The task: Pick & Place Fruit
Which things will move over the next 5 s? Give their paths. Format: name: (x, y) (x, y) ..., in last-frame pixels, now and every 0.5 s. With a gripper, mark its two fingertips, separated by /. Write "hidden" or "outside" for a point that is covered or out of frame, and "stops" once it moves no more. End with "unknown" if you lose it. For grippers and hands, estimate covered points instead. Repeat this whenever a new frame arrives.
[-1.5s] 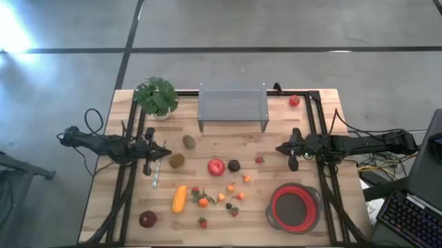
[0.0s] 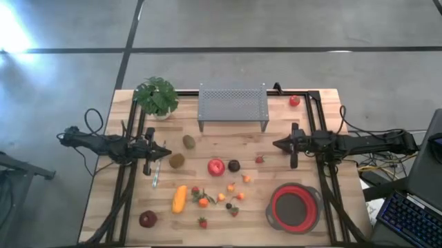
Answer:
red and gray colander: (294, 208) (294, 208) (294, 208) (294, 208) (294, 208) (294, 208) (294, 208) (294, 208) (294, 208) (290, 206) (274, 188)
robot's right gripper: (272, 143)/(272, 143) (272, 143)/(272, 143) (272, 155)/(272, 155) (285, 173)/(285, 173) (294, 183)/(295, 175) (300, 184)/(302, 173) (298, 187)/(301, 176) (297, 189)/(299, 180) (299, 185)/(299, 183) (293, 186)/(293, 185) (275, 172)/(275, 171)

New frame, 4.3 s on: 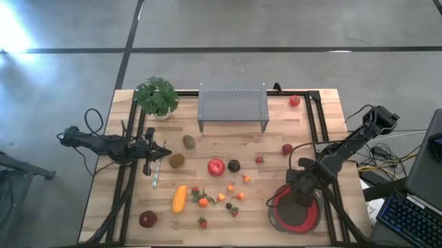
red and gray colander: (295, 209) (281, 199) (264, 168) (250, 125) (243, 94) (247, 93) stops
robot's right gripper: (298, 186)/(298, 185) (282, 179)/(282, 178) (265, 144)/(265, 143) (255, 100)/(255, 100) (257, 85)/(258, 85) (263, 84)/(263, 83) (262, 84)/(264, 84) (263, 74)/(267, 72) (286, 72)/(292, 70) (289, 83)/(296, 81) (288, 87)/(298, 86)

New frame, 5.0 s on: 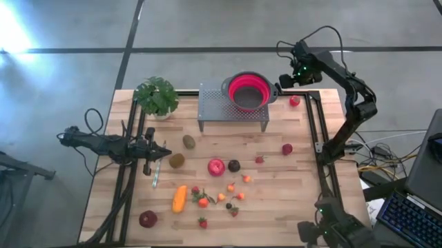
red tomato: (294, 101) (294, 101) (294, 101) (294, 101) (294, 101) (293, 101) (291, 102) (293, 102) (294, 102) (294, 95) (289, 80)
robot's right gripper: (288, 87)/(298, 86) (285, 89)/(298, 89) (287, 94)/(299, 94) (288, 98)/(299, 97) (288, 100)/(299, 99) (287, 102)/(297, 101) (285, 103)/(297, 102) (287, 104)/(295, 103) (288, 105)/(296, 103) (288, 98)/(297, 97) (286, 81)/(295, 79)

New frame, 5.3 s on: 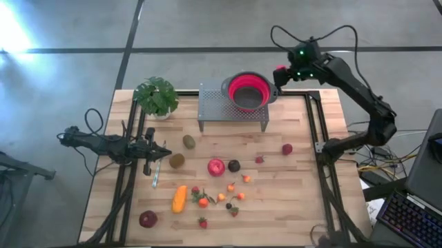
red tomato: (281, 70) hidden hidden hidden (241, 99) stops
robot's right gripper: (274, 75)/(283, 72) (254, 89)/(261, 83) (247, 96)/(254, 91) (246, 98)/(254, 90) (244, 93)/(252, 82) (253, 112)/(257, 101) (275, 125)/(279, 116) (287, 131)/(289, 125) (285, 137)/(287, 133) (290, 144)/(297, 138) (284, 151)/(294, 142)

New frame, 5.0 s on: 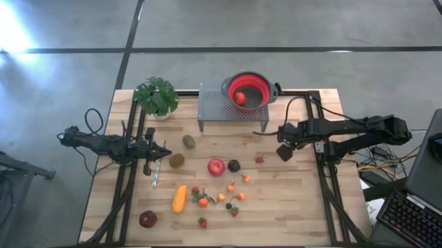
dark red plum: hidden hidden hidden hidden hidden (264, 114) (253, 95) hidden hidden (242, 90) (242, 90)
robot's right gripper: (284, 151)/(294, 142) (281, 152)/(290, 144) (282, 151)/(290, 145) (282, 150)/(288, 146) (277, 144)/(283, 138) (259, 114)/(264, 107) (244, 92)/(249, 85) (242, 94)/(247, 87) (245, 95)/(252, 89) (246, 93)/(254, 84) (249, 96)/(256, 86)

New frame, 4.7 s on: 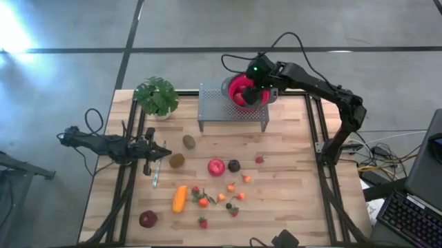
robot's right gripper: (246, 90)/(255, 81) (252, 108)/(257, 99) (267, 141)/(269, 132) (266, 155)/(267, 148) (261, 163)/(261, 154) (259, 166)/(259, 158) (258, 164)/(258, 158) (258, 166)/(257, 160) (247, 160)/(246, 154) (239, 134)/(239, 128) (241, 115)/(242, 109)

